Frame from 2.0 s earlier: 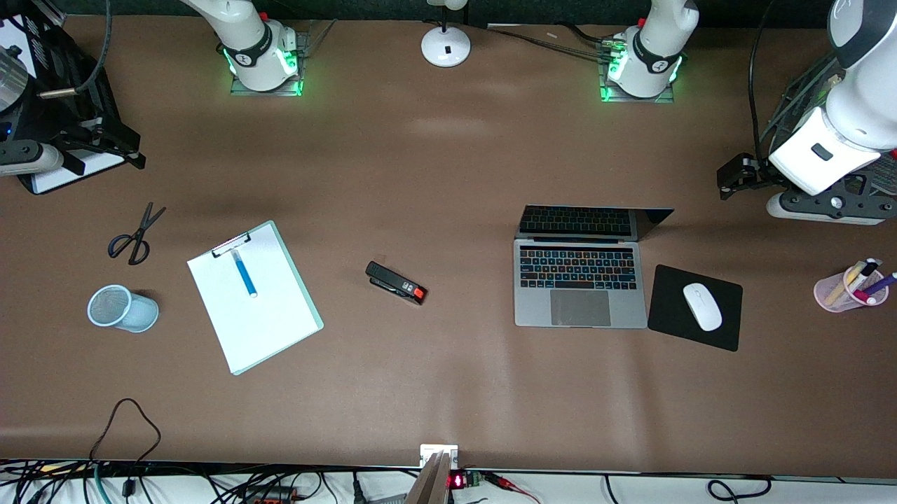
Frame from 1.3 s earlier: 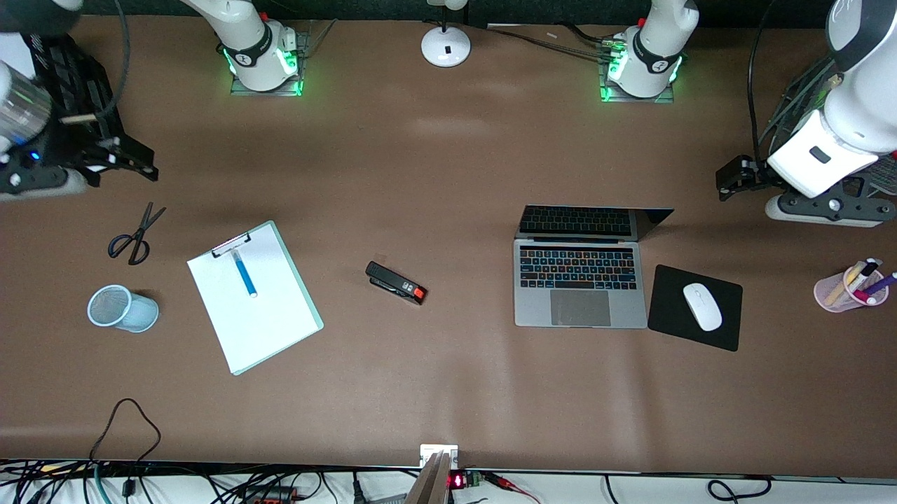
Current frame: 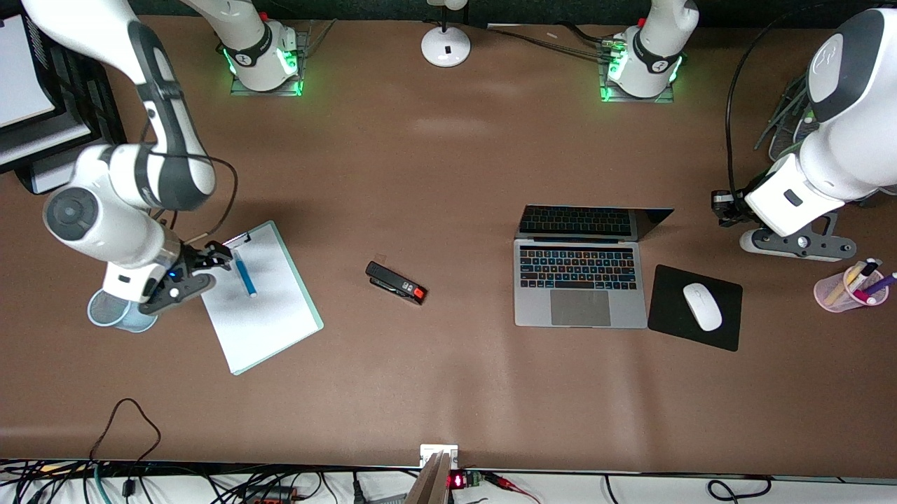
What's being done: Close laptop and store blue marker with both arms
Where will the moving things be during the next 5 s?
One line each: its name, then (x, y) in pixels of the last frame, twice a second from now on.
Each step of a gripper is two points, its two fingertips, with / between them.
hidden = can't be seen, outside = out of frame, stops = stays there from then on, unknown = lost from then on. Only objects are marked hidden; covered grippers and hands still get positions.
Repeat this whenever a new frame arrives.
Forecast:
blue marker: (244, 273) hidden hidden hidden hidden hidden hidden (102, 304) (113, 316) (119, 315) (121, 313)
robot's left gripper: (719, 222)/(724, 223) (715, 215)/(716, 215) (684, 194)/(685, 194) (654, 171)/(654, 171) (621, 161)/(621, 161) (598, 178)/(598, 178) (597, 224)/(597, 225) (599, 268)/(600, 268) (589, 304)/(589, 304) (579, 319)/(579, 319) (577, 322)/(577, 322)
robot's right gripper: (187, 287)/(225, 268) (234, 294)/(253, 281) (239, 297)/(255, 286) (245, 298)/(256, 290) (232, 306)/(239, 302) (169, 306)/(177, 301) (123, 305)/(129, 298) (98, 308)/(104, 301) (112, 323)/(118, 316) (109, 326)/(121, 310) (88, 328)/(118, 293)

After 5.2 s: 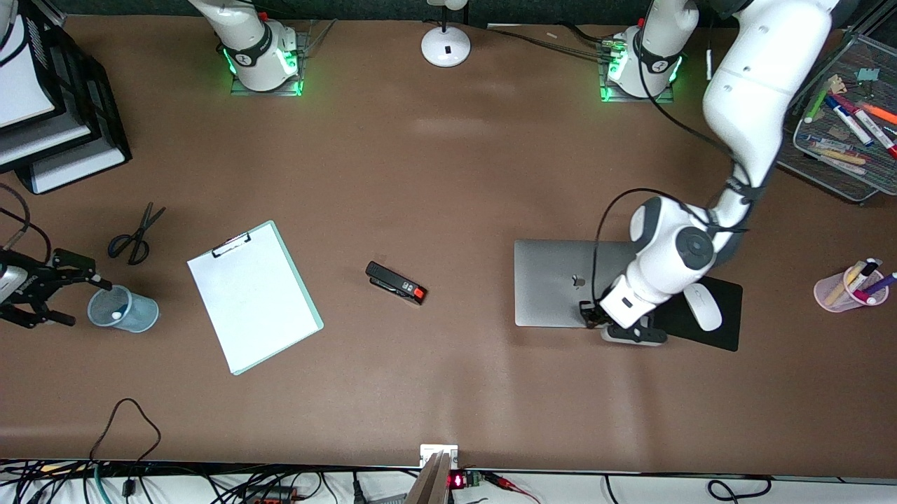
robot's left gripper: (587, 327)/(587, 327) (632, 302)/(633, 302) (671, 257)/(704, 263) (704, 226)/(761, 241) (727, 231)/(789, 243) (744, 212)/(807, 217) (746, 195)/(806, 198) (742, 195)/(802, 198) stops
robot's right gripper: (76, 320)/(110, 288) (66, 279)/(108, 256) (30, 217)/(81, 210) (6, 184)/(66, 185) (13, 192)/(72, 192) (11, 191)/(70, 191) (34, 195)/(91, 193) (43, 195)/(100, 193) (37, 192)/(94, 191) stops

